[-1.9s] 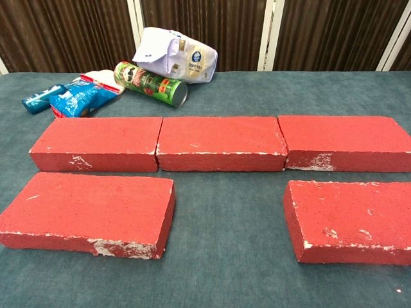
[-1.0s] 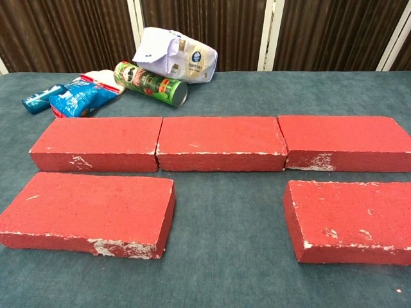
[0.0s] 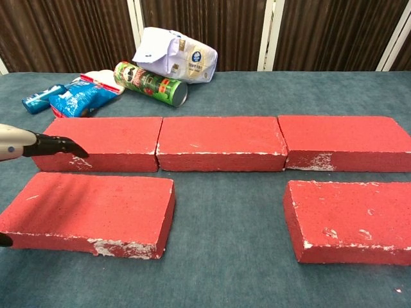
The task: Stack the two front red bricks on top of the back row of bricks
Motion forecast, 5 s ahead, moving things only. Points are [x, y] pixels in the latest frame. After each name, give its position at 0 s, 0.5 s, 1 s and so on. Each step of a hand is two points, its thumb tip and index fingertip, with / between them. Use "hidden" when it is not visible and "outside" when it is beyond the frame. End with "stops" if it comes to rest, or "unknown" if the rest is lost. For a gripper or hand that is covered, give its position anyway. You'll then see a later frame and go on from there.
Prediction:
red brick with large white patch: [88, 214] [88, 214] [88, 214] [88, 214] [88, 214] [88, 214] [88, 213] [87, 211] [85, 208] [58, 179] [85, 133]
left robot hand: [11, 243]/[88, 156] [44, 247]/[112, 164] [66, 248]/[125, 168] [77, 241]/[128, 166] [77, 240]/[126, 167] [76, 240]/[123, 168] [72, 242]/[118, 171] [69, 240]/[113, 172] [65, 238]/[109, 173] [30, 210]/[79, 140] [60, 161]/[104, 95]

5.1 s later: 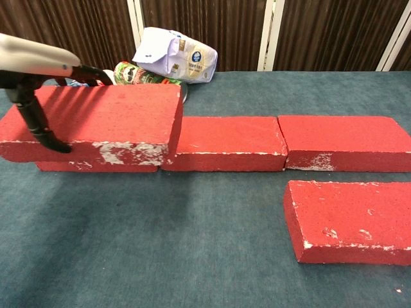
red brick with large white patch: [93, 124] [135, 108] [155, 102] [163, 112] [164, 117] [162, 121] [161, 122] [159, 123] stops
left robot hand: [69, 150]/[112, 85] [123, 126]/[155, 78] [147, 116]/[166, 75] [155, 126]/[173, 85] [157, 131]/[173, 91] [154, 135]/[171, 95] [153, 136]/[171, 96] [150, 137]/[171, 97] stops

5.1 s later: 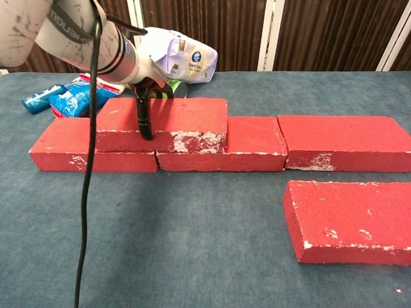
left robot hand: [148, 139]/[171, 99] [148, 139]/[170, 99] [148, 138]/[171, 98] [148, 138]/[171, 98] [146, 139]/[168, 99] [146, 140]/[168, 99] [144, 142]/[166, 99] [145, 139]/[168, 96] [141, 131]/[168, 85] [100, 56]/[129, 17] outside

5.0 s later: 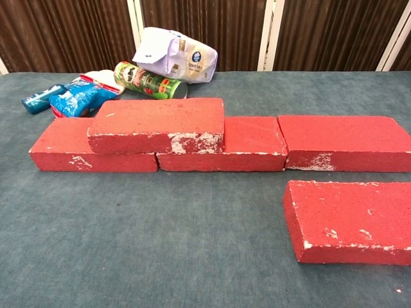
red brick with chipped top: [375, 221] [375, 221] [375, 221] [375, 221] [374, 221] [371, 220] [365, 187] [362, 105] [327, 101] [312, 114] [306, 119]
right robot hand: outside [410, 210]/[386, 126] [410, 245]/[353, 161] [410, 255]/[343, 170] [403, 260]/[335, 177] [392, 260]/[327, 179] [383, 224]/[325, 148] [376, 137]/[330, 69] [331, 127]/[289, 70] [314, 137]/[275, 85] [307, 141]/[270, 90]

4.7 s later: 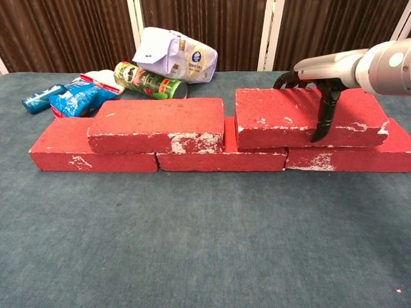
red brick with large white patch: [157, 126] [157, 126] [157, 126] [157, 126] [152, 126] [152, 126] [152, 126] [151, 126] [151, 126] [148, 126] [147, 126]
red brick with chipped top: [310, 118] [302, 120] [299, 121] [296, 121] [290, 123] [291, 123] [291, 122] [289, 122] [289, 121] [287, 121] [285, 122]
right robot hand: [312, 141]/[274, 89] [304, 142]/[267, 91] [300, 143]/[264, 93] [297, 143]/[262, 93] [292, 145]/[258, 95] [292, 145]/[258, 95] [292, 144]/[258, 95] [291, 143]/[257, 94] [291, 143]/[257, 93] [288, 143]/[254, 94] [287, 144]/[253, 94]

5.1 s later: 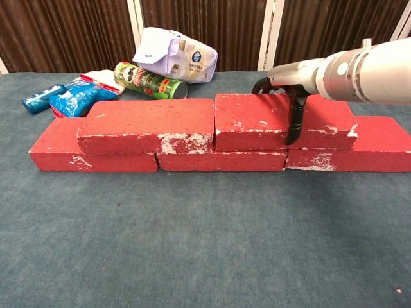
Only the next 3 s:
right robot hand: [287, 144]/[252, 94] [286, 143]/[251, 93] [284, 142]/[251, 93] [284, 142]/[250, 92] [283, 142]/[250, 92] [281, 142]/[249, 93] [280, 136]/[247, 83]

